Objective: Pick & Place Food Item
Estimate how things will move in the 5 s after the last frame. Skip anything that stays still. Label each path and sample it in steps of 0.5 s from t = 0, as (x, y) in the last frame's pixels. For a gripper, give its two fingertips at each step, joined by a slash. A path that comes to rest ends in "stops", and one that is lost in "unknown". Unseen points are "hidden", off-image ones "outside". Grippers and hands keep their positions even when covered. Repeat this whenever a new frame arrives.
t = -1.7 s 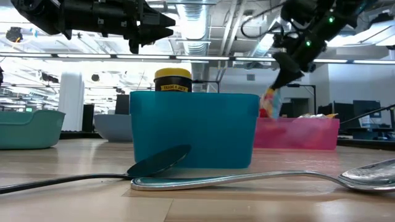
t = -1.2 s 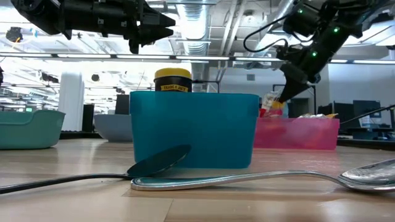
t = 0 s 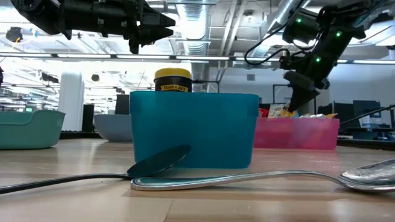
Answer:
robot's left gripper: (173, 32)/(175, 23) (173, 32)/(175, 23) (173, 38)/(175, 31) (166, 57)/(170, 56) (160, 82)/(165, 76) (160, 111)/(166, 102) (154, 119)/(161, 111) (160, 113)/(163, 109) (163, 110)/(167, 104) (171, 120)/(175, 118) (161, 129)/(165, 129)
robot's right gripper: (290, 111)/(291, 111) (289, 112)/(292, 111) (289, 112)/(294, 111) (292, 101)/(297, 101) (292, 83)/(297, 86) (282, 71)/(286, 75) (279, 66)/(283, 70) (276, 63)/(280, 67) stops

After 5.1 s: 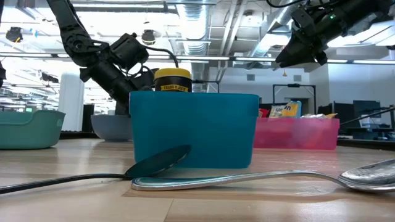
robot's left gripper: (162, 129)/(165, 128) (166, 132)/(169, 133) (165, 134)/(167, 135) (168, 138)/(170, 139) (167, 139)/(169, 140) (168, 140)/(168, 140) (169, 139)/(169, 139) (173, 115)/(173, 115) (178, 75)/(178, 75) (182, 64)/(182, 64) (184, 61)/(184, 61)
robot's right gripper: (276, 61)/(280, 66) (276, 61)/(280, 65) (276, 61)/(280, 66) (276, 61)/(280, 65) (276, 61)/(280, 65) (276, 61)/(280, 66) (276, 61)/(280, 65) (276, 61)/(280, 65) (261, 62)/(264, 65) (241, 57)/(243, 59) (227, 55)/(230, 60)

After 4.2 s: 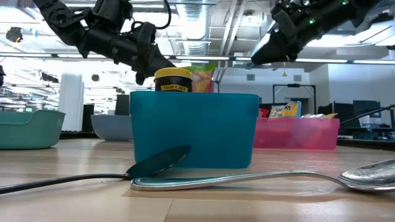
pink shrimp ramen packet: (197, 88) (199, 86) (200, 84) (201, 82) (202, 79) (203, 77) (203, 77) (206, 78) (214, 80) (228, 81) (245, 80)
robot's left gripper: (179, 71)/(179, 71) (184, 60)/(184, 60) (185, 59)/(185, 59) (186, 62)/(186, 62) (188, 58)/(188, 58) (189, 56)/(189, 56) (188, 57)/(188, 57) (188, 57)/(189, 56) (187, 63)/(190, 51) (184, 57)/(187, 44) (184, 57)/(187, 45)
robot's right gripper: (252, 60)/(254, 63) (233, 52)/(235, 55) (222, 60)/(226, 64) (218, 56)/(221, 61) (218, 56)/(220, 61) (218, 58)/(220, 61) (219, 59)/(219, 59) (219, 59)/(219, 59) (220, 60)/(220, 60) (222, 58)/(222, 58) (240, 45)/(240, 45)

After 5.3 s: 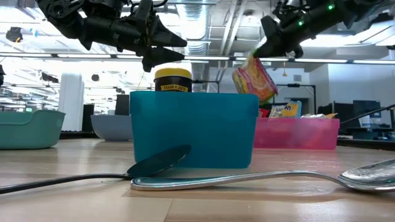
pink shrimp ramen packet: (255, 80) (265, 89) (274, 97) (276, 97) (278, 99) (275, 108) (274, 112) stops
robot's right gripper: (254, 55)/(254, 55) (269, 66)/(269, 66) (285, 76)/(285, 76) (289, 75)/(289, 75) (287, 76)/(287, 76) (283, 93)/(283, 93) (280, 96)/(280, 96) (280, 100)/(280, 100) (278, 100)/(281, 99) (277, 99)/(282, 99) (274, 96)/(282, 95)

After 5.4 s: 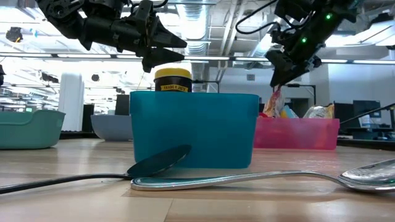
robot's left gripper: (184, 57)/(186, 46) (184, 57)/(186, 46) (184, 57)/(186, 46) (184, 57)/(186, 45) (183, 62)/(185, 51) (176, 63)/(171, 47) (173, 69)/(167, 53) stops
robot's right gripper: (271, 86)/(278, 85) (271, 78)/(276, 78) (276, 74)/(277, 75) (316, 58)/(315, 59) (369, 77)/(368, 81) outside outside outside outside outside outside

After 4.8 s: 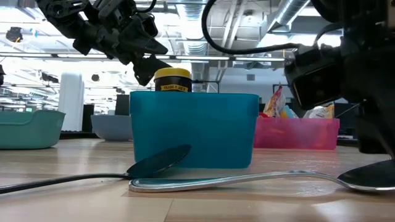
large silver spoon: (283, 179) (280, 179) (268, 178) (254, 166) (211, 112) (174, 80) (156, 27) (183, 23) (224, 15) (242, 20) (246, 31)
robot's left gripper: (173, 69)/(167, 53) (173, 69)/(167, 53) (172, 69)/(167, 53) (173, 69)/(167, 53) (173, 69)/(167, 53) (173, 69)/(167, 52) (173, 69)/(167, 52) (173, 69)/(168, 52) (177, 63)/(172, 47) (184, 58)/(183, 45) (185, 57)/(186, 44)
robot's right gripper: outside outside outside (390, 176)/(389, 176) outside (316, 112)/(316, 112) (282, 65)/(282, 65) (261, 35)/(261, 35) (277, 22)/(277, 22) (287, 20)/(287, 20) (275, 35)/(275, 35)

